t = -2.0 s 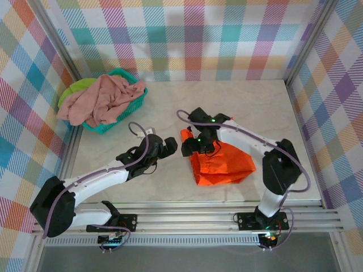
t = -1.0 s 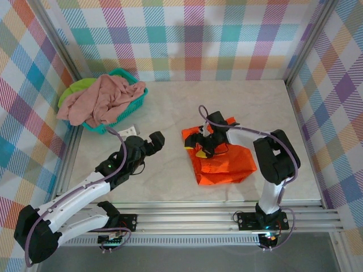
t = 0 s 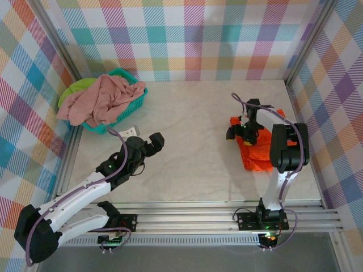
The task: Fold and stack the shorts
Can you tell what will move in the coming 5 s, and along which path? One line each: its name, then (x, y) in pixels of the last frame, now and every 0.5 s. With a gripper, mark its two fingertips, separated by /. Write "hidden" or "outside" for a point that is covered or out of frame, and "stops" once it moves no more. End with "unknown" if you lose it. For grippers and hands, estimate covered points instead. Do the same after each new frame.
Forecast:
orange shorts: (267, 142) (273, 142) (277, 143) stops
pink shorts: (100, 101) (100, 101) (100, 101) (100, 101) (100, 101) (107, 93) (145, 85) (185, 100) (183, 136) (182, 158) (183, 156)
robot's left gripper: (142, 143)/(158, 135) (139, 144)/(157, 136) (111, 115)/(132, 105) (87, 104)/(106, 94) (103, 106)/(109, 103) (99, 73)/(99, 73) (150, 38)/(151, 38) (182, 40)/(183, 40) (170, 97)/(186, 97) (174, 127)/(190, 130) (186, 130)/(196, 132)
robot's right gripper: (230, 140)/(244, 144) (239, 139)/(254, 144) (234, 114)/(252, 119) (227, 120)/(245, 124) (227, 123)/(244, 126) (227, 124)/(244, 127) (231, 119)/(249, 121) (233, 116)/(249, 116) (228, 121)/(244, 123) (219, 127)/(233, 132) (210, 127)/(219, 133)

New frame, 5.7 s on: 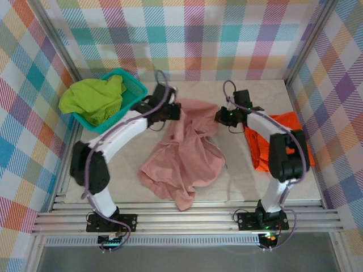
pink shorts: (184, 155) (192, 121) (187, 109) (180, 108) (188, 142) (190, 139) stops
robot's left gripper: (176, 111)/(177, 111) (141, 77)/(141, 77) (110, 52)/(111, 52) (101, 41)/(101, 41) (154, 71)/(162, 71) (148, 90)/(168, 87) (150, 147)/(167, 141) (148, 147)/(165, 141) (135, 129)/(151, 123) (136, 142)/(147, 137) (142, 138)/(146, 137)
robot's right gripper: (216, 118)/(216, 119) (236, 89)/(237, 89) (251, 86)/(252, 86) (250, 90)/(251, 89) (235, 105)/(237, 105) (224, 99)/(238, 105) (211, 139)/(224, 145) (212, 154)/(226, 160) stops

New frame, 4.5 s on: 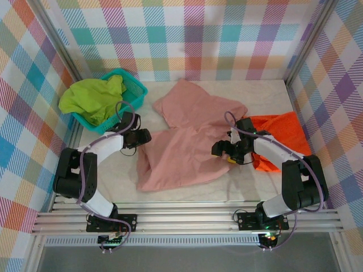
robot's left gripper: (137, 142)/(147, 137) (142, 138)/(146, 137) (133, 122)/(136, 121) (130, 128)/(144, 120) (150, 164)/(165, 157) (138, 166)/(155, 158) (127, 182)/(138, 173) (131, 190)/(137, 182) (131, 189)/(136, 183) (132, 186)/(138, 178) (136, 177)/(139, 172)

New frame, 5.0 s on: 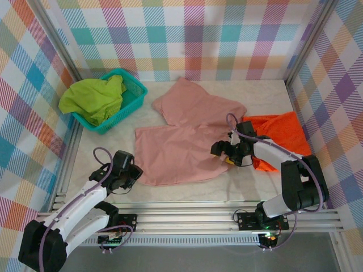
pink shorts: (189, 137) (189, 136) (189, 135) (189, 135) (189, 135) (189, 135) (183, 133) (177, 133) (173, 140) (176, 125) (176, 107)
robot's left gripper: (136, 177)/(139, 172) (134, 171)/(134, 170) (134, 165)/(134, 165) (134, 167)/(134, 167) (134, 167)/(134, 167) (133, 166)/(133, 166) (124, 150)/(124, 150) (101, 129)/(101, 129) (114, 109)/(115, 109) (117, 88)/(118, 88) (107, 77)/(107, 77)
robot's right gripper: (212, 154)/(225, 160) (215, 149)/(228, 156) (233, 154)/(242, 164) (233, 155)/(240, 164) (233, 156)/(239, 164) (235, 160)/(235, 160) (237, 149)/(237, 150) (230, 144)/(230, 145) (232, 140)/(232, 141) (233, 111)/(234, 111) (236, 89)/(237, 89)

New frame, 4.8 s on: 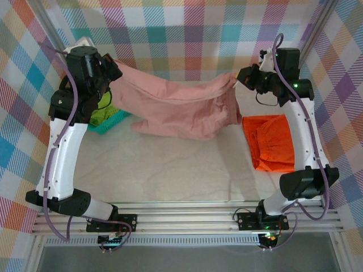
pink shorts: (176, 103) (177, 113) (178, 123) (181, 131) (184, 130) (184, 130) (181, 135) (176, 145) (174, 149) stops
robot's left gripper: (109, 62)/(109, 61) (106, 112)/(106, 112) (120, 114)/(120, 114) (138, 91)/(138, 91) (141, 92)/(156, 83) (145, 119)/(160, 109) (145, 135)/(160, 125) (136, 157)/(150, 145) (125, 124)/(140, 111) (142, 126)/(157, 116) (137, 129)/(152, 119)
robot's right gripper: (236, 76)/(236, 77) (233, 126)/(234, 126) (232, 142)/(233, 142) (236, 128)/(238, 129) (232, 109)/(242, 122) (207, 114)/(218, 125) (213, 114)/(224, 126) (207, 120)/(218, 130) (201, 115)/(213, 123) (208, 120)/(220, 129) (210, 120)/(222, 130)

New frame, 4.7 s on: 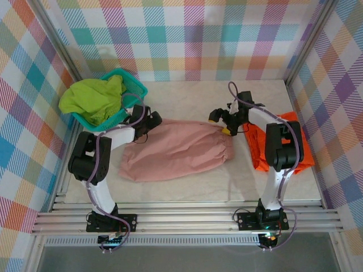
pink shorts: (175, 149) (175, 149) (175, 149) (175, 148) (175, 148) (175, 147) (179, 146) (204, 139) (206, 142) (196, 146) (193, 147)
robot's left gripper: (141, 128)/(156, 118) (136, 128)/(151, 118) (144, 127)/(160, 118) (147, 158)/(164, 149) (148, 157)/(165, 149) (149, 157)/(165, 149) (141, 151)/(158, 142) (138, 152)/(155, 143) (137, 156)/(154, 146) (135, 157)/(151, 147) (135, 150)/(150, 139)
robot's right gripper: (210, 121)/(222, 131) (211, 119)/(222, 129) (230, 131)/(243, 141) (225, 139)/(235, 150) (221, 138)/(230, 148) (223, 143)/(226, 147) (227, 133)/(228, 133) (239, 113)/(241, 113) (228, 111)/(229, 110) (190, 128)/(196, 124) (183, 118)/(199, 122)

